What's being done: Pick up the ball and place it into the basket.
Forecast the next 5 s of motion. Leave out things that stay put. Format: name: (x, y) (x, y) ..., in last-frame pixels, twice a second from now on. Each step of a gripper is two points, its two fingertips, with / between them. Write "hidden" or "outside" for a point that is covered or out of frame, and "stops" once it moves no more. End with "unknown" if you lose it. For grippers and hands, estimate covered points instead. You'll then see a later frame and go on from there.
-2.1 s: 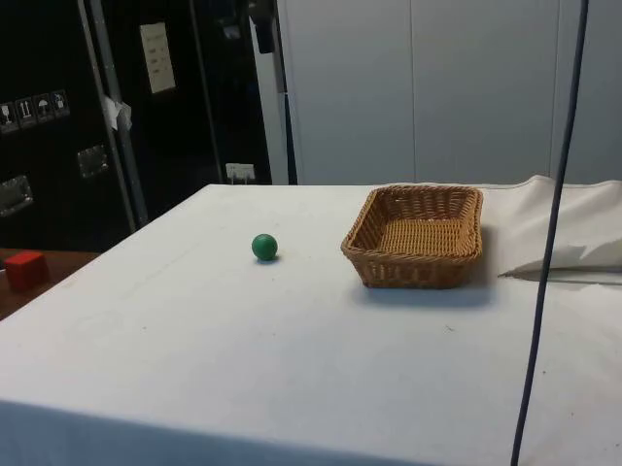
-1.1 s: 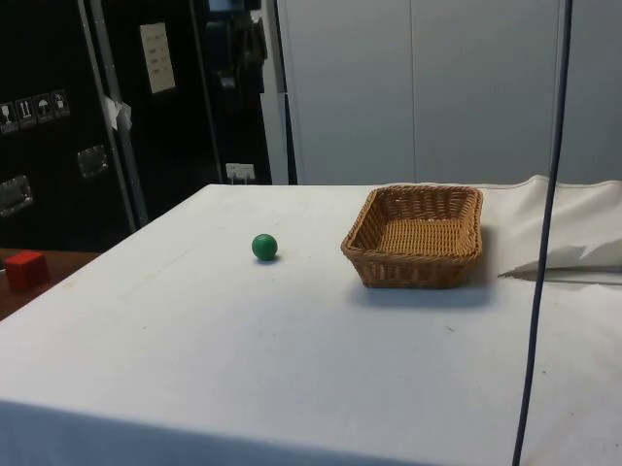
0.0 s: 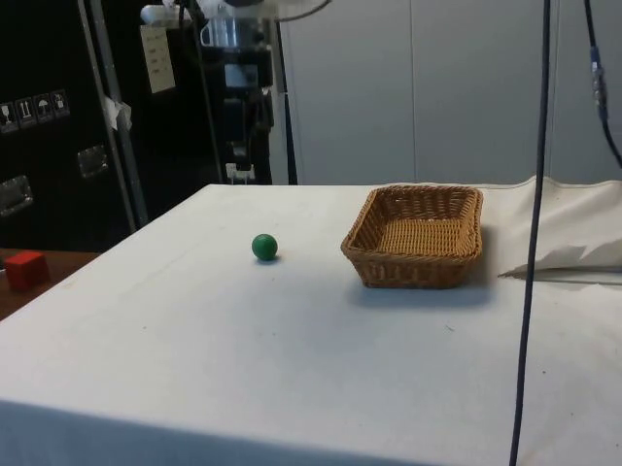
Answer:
green ball: (264, 247) (264, 247) (264, 247) (264, 247) (261, 250) (266, 235) (272, 213) (279, 192) (297, 175) (318, 162) (343, 159)
robot gripper: (243, 168)/(261, 153) (247, 202)/(264, 186) (251, 232)/(266, 213) (252, 252)/(267, 232) (255, 255)/(266, 241) (261, 237)/(271, 226) (268, 215)/(277, 205) (275, 193)/(284, 184) (293, 176)/(301, 167) (314, 163)/(321, 155) (341, 161)/(346, 152)

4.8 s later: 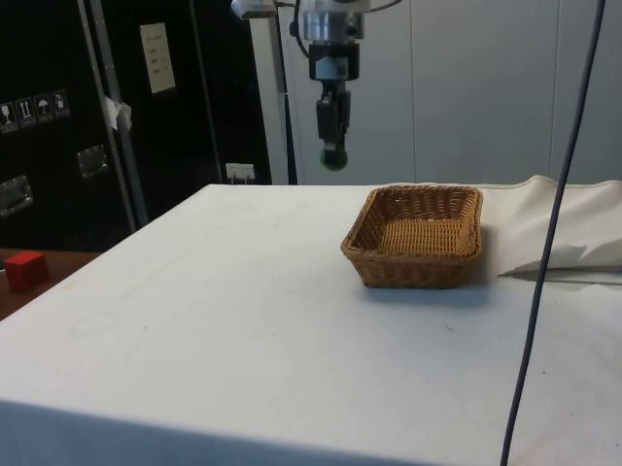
green ball: (334, 158) (357, 159) (377, 170) (395, 185) (407, 201) (418, 214) (431, 226) (450, 228) stops
robot gripper: (331, 160)/(337, 151) (355, 161)/(360, 152) (375, 171)/(380, 163) (393, 187)/(398, 178) (405, 203)/(411, 195) (414, 216)/(422, 207) (414, 225)/(429, 207) (409, 218)/(425, 199) (393, 204)/(408, 185) (371, 180)/(387, 166) (356, 159)/(369, 148)

